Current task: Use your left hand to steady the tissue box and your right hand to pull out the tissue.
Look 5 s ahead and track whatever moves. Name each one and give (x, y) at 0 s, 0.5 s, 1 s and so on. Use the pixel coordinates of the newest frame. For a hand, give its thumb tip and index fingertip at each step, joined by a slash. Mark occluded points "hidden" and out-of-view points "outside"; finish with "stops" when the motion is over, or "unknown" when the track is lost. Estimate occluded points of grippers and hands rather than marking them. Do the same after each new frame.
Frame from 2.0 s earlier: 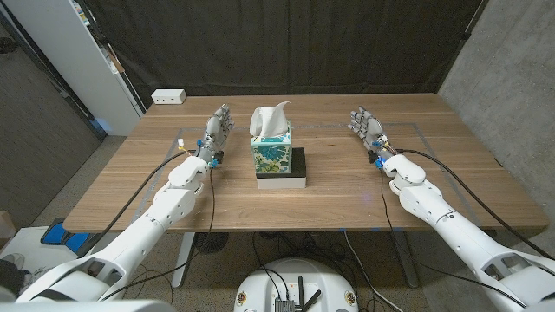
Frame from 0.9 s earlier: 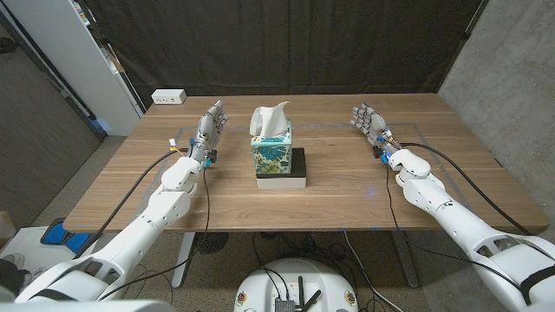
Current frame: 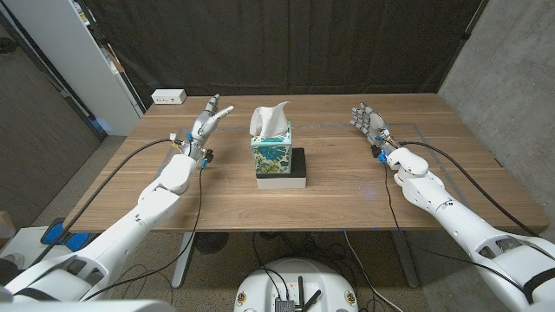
left robot hand: (232, 107)/(218, 95) (233, 111)/(217, 96) (233, 115)/(215, 100) (233, 119)/(214, 104) (232, 123)/(214, 108) (232, 127)/(214, 112) (232, 131)/(213, 114) (231, 135)/(212, 118) (232, 139)/(212, 120) (233, 142)/(214, 123) (234, 146)/(216, 127)

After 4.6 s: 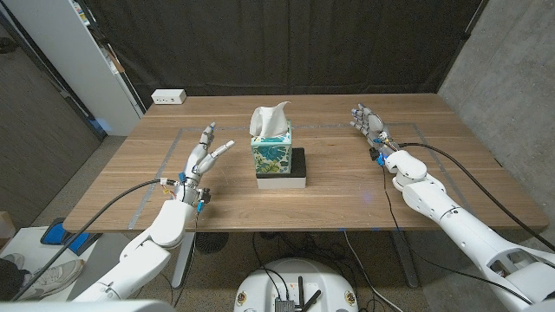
teal floral tissue box: (271, 150) (271, 150) (271, 150) (271, 150) (271, 150) (272, 150) (272, 149) (277, 147) (281, 148) (280, 144) (278, 139)
white tissue: (269, 121) (269, 121) (269, 121) (269, 121) (269, 121) (269, 121) (270, 120) (277, 118) (280, 119) (279, 116) (277, 112)
left robot hand: (233, 142)/(214, 123) (234, 146)/(216, 127) (235, 151)/(218, 131) (240, 154)/(224, 131) (249, 156)/(236, 132) (258, 157)/(248, 132) (265, 157)/(255, 130) (270, 157)/(261, 127) (273, 157)/(265, 127) (273, 153)/(265, 123) (271, 147)/(262, 119)
right robot hand: (359, 105)/(352, 110) (359, 105)/(352, 110) (358, 105)/(351, 110) (358, 106)/(351, 111) (360, 107)/(353, 112) (363, 108)/(356, 113) (366, 108)/(360, 113) (371, 108)/(365, 114) stops

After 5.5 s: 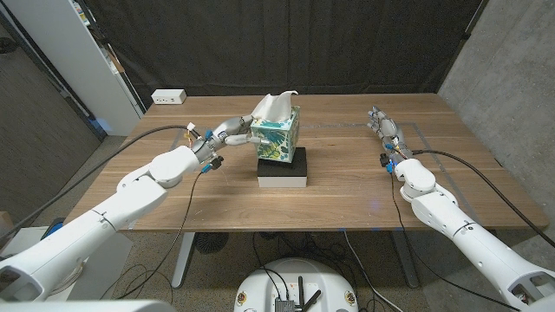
teal floral tissue box: (276, 134) (270, 126) (266, 121) stops
white tissue: (274, 107) (268, 97) (264, 91) stops
left robot hand: (269, 142)/(260, 115) (267, 134)/(254, 108) (264, 130)/(248, 104) stops
right robot hand: (375, 107)/(369, 113) (375, 108)/(369, 113) (374, 108)/(369, 114) (374, 109)/(369, 114) (376, 110)/(370, 114) (381, 114)/(374, 117) (386, 118)/(378, 121) (389, 123)/(381, 125) stops

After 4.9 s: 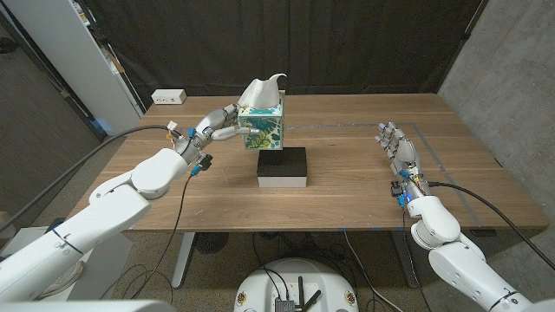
right robot hand: (390, 123)/(381, 125) (391, 116)/(380, 120) (390, 109)/(378, 113) (393, 102)/(380, 107) (399, 94)/(384, 101) (404, 87)/(388, 94) (411, 77)/(391, 85) (406, 76)/(391, 82) (400, 77)/(392, 79) (394, 80)/(393, 75) (388, 82)/(393, 72)

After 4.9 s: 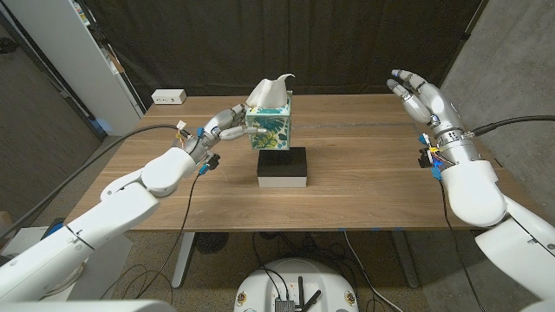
right robot hand: (389, 82)/(394, 72) (384, 83)/(390, 70) (378, 83)/(386, 69) (369, 83)/(378, 68) (357, 83)/(365, 67) (347, 82)/(355, 65) (338, 81)/(345, 63) (329, 80)/(335, 62) (321, 80)/(326, 62) (313, 81)/(316, 62) (304, 82)/(306, 62)

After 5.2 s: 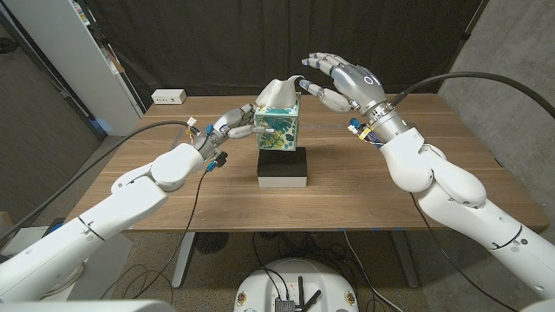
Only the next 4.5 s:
right robot hand: (301, 82)/(303, 62) (293, 83)/(294, 62) (287, 85)/(287, 65) (285, 89)/(285, 72) (285, 93)/(287, 78) (286, 96)/(289, 84) (287, 97)/(290, 87) (287, 95)/(290, 87) (286, 88)/(289, 81) (286, 80)/(287, 73)

